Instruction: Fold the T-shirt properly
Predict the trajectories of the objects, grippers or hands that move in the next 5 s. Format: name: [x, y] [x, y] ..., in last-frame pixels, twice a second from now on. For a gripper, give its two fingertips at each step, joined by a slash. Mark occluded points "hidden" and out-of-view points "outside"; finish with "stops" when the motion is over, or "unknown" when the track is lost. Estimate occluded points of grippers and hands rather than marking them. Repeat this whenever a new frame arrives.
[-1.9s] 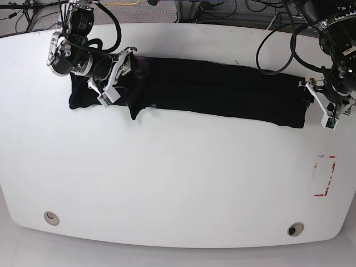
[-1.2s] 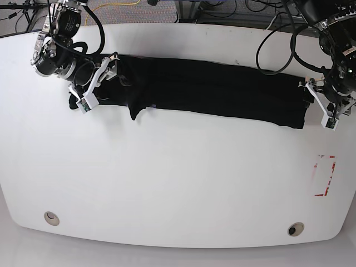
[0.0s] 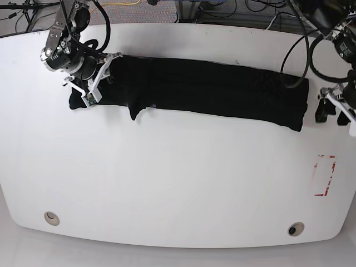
robot's left gripper: [339, 126]/[321, 124] [314, 122]/[296, 119] [307, 108]/[303, 107] [317, 100]/[313, 99] [324, 90]/[314, 89] [339, 84]/[325, 83] [322, 89]/[308, 87] [319, 85]/[307, 85] [318, 87]/[305, 87] [307, 92]/[301, 92] [305, 89]/[302, 89]
robot's right gripper: [114, 84]/[106, 88] [116, 88]/[108, 91] [122, 89]/[114, 92] [124, 88]/[116, 90] [123, 93]/[117, 94] [123, 93]/[117, 95] [134, 93]/[127, 95] stops

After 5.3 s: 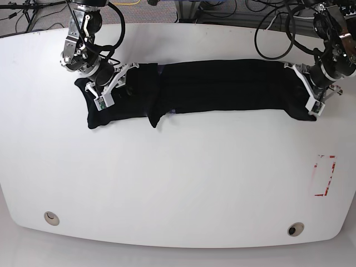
black T-shirt with sun print: [192, 89] [178, 90] [173, 91] stops
robot's left gripper: [298, 99]/[294, 98] [256, 94]/[253, 92] [233, 102]/[230, 99] [226, 103]/[222, 100] [214, 103]/[201, 89] [193, 118]/[182, 102] [244, 126]/[234, 117] [243, 111]/[238, 106] [195, 89]/[191, 83] [176, 103]/[172, 96] [243, 107]/[237, 103]

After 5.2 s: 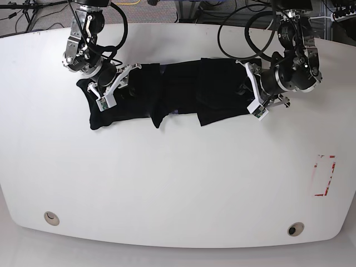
black T-shirt with sun print: [171, 91] [169, 92] [171, 95] [173, 95] [174, 96] [174, 97] [173, 101] [175, 104] [189, 110] [194, 109] [193, 110]
robot's left gripper: [242, 101]/[237, 96] [246, 95]/[241, 92] [248, 102]/[244, 100] [252, 103]/[247, 101] [252, 103]/[247, 101] [252, 103]/[247, 101] [251, 105]/[247, 102] [236, 110]/[232, 107] [224, 112]/[219, 110] [220, 113]/[215, 110] [220, 113]/[215, 110]
robot's right gripper: [137, 94]/[130, 96] [136, 94]/[130, 96] [123, 101]/[95, 108] [83, 104]/[58, 100] [94, 97]/[74, 91] [116, 104]/[96, 100] [109, 102]/[107, 102] [121, 114]/[119, 115] [168, 124]/[166, 125] [196, 120]/[194, 122] [201, 121]/[191, 127]

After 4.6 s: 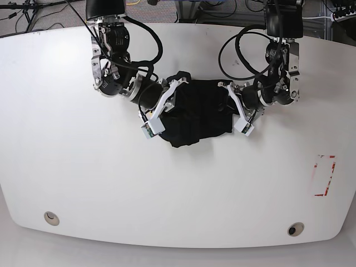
black T-shirt with sun print: [195, 109] [193, 110] [193, 111] [200, 113] [200, 114] [201, 114] [205, 115] [208, 116] [211, 117] [210, 118] [208, 118]
robot's left gripper: [220, 113]/[215, 110] [220, 112]/[215, 110] [221, 114]/[211, 108] [233, 121]/[221, 116] [269, 143]/[258, 139] outside/[350, 149] outside/[354, 143] [353, 136]/[339, 134] [280, 136]/[266, 127] [239, 122]/[225, 113] [244, 125]/[231, 118]
robot's right gripper: [196, 120]/[194, 121] [206, 124]/[195, 129] [232, 118]/[206, 134] [213, 126]/[186, 146] [200, 130]/[172, 148] [210, 128]/[185, 146] [215, 127]/[206, 134] [225, 125]/[218, 131] [209, 153]/[201, 160] [204, 147]/[196, 152] [185, 139]/[177, 144]

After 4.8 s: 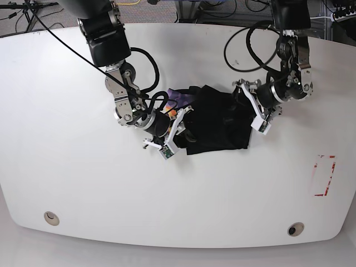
black T-shirt with sun print: [209, 120] [206, 116] [205, 110] [209, 116] [210, 116] [209, 116] [208, 117] [210, 120] [218, 126] [249, 126] [295, 117]
robot's left gripper: [243, 119]/[229, 113] [243, 130]/[230, 123] [232, 147]/[219, 137] [253, 178]/[239, 165] [292, 157]/[275, 147] [308, 135]/[291, 127] [256, 134]/[241, 123] [218, 148]/[199, 141] [214, 128]/[198, 123] [255, 130]/[240, 125] [314, 117]/[300, 109]
robot's right gripper: [194, 143]/[186, 148] [178, 128]/[170, 132] [187, 105]/[179, 109] [191, 114]/[182, 120] [207, 127]/[199, 133] [203, 129]/[195, 135] [180, 157]/[170, 163] [149, 147]/[139, 153] [133, 142]/[122, 147] [131, 135]/[121, 140] [136, 130]/[125, 135]

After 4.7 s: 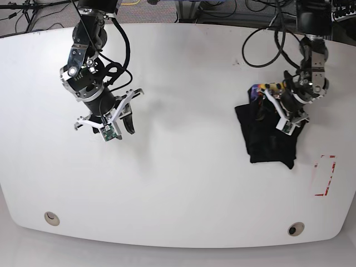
black T-shirt with sun print: [271, 124] [310, 113] [348, 102] [355, 100] stops
robot's left gripper: [276, 126]/[262, 118] [331, 111]/[318, 103] [352, 106]/[339, 98] [343, 142]/[328, 134] [300, 125]/[283, 119] [277, 63]/[259, 58] [274, 15]/[257, 11] outside outside [256, 2]/[244, 2] [256, 7]/[245, 7]
robot's right gripper: [131, 134]/[121, 139] [142, 127]/[132, 132] [153, 116]/[143, 122] [151, 123]/[141, 128] [125, 110]/[115, 113] [121, 61]/[111, 63] [121, 17]/[111, 19] outside outside outside [145, 2]/[138, 2]

